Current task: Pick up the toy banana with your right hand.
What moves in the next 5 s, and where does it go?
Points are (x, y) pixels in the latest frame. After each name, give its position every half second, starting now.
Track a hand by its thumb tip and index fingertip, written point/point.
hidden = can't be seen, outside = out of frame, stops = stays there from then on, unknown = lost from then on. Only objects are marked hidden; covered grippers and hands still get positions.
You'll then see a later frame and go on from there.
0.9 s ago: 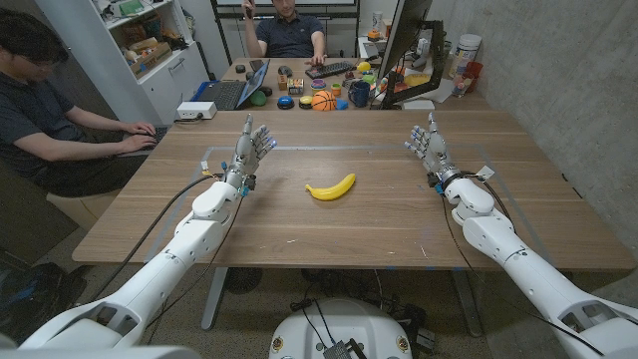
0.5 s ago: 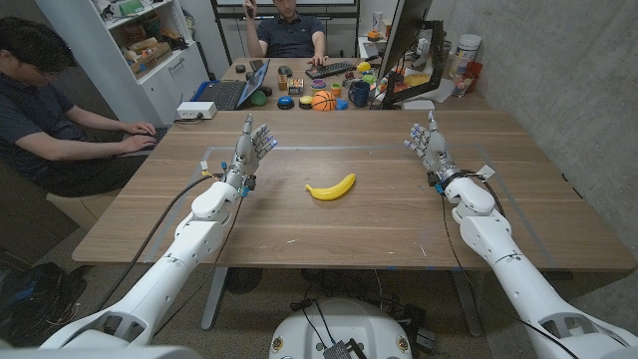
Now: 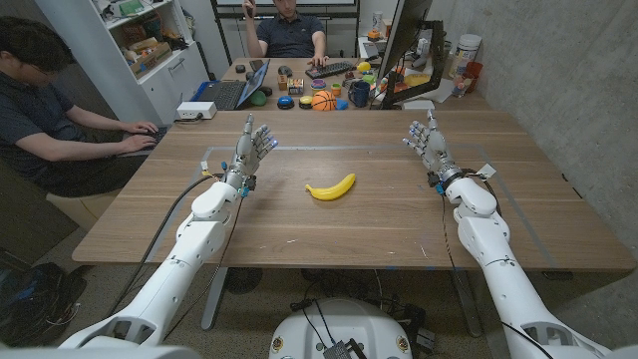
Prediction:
right robot hand: (430, 111)/(413, 123) (419, 111)/(406, 121) (404, 117)/(396, 120) (387, 126)/(384, 121) (370, 131)/(369, 124) (351, 150)/(350, 135) (338, 166)/(337, 147) (334, 177)/(329, 157) (330, 188)/(322, 170) (329, 196)/(319, 178) (328, 200)/(317, 182)

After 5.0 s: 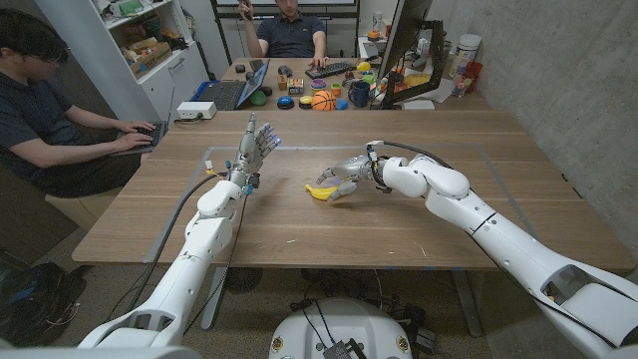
yellow toy banana: (332, 189) (332, 189) (332, 190) (332, 190) (332, 187) (333, 180) (332, 167) (331, 154) (330, 138) (330, 123) (330, 118)
right robot hand: (328, 200)/(317, 182) (327, 201)/(316, 184) (328, 201)/(317, 185) (331, 200)/(323, 184) (331, 199)/(327, 182) (330, 191)/(327, 174) (330, 178)/(327, 161) (331, 166)/(328, 148) (330, 150)/(327, 132) (331, 135)/(327, 116) (331, 130)/(327, 111)

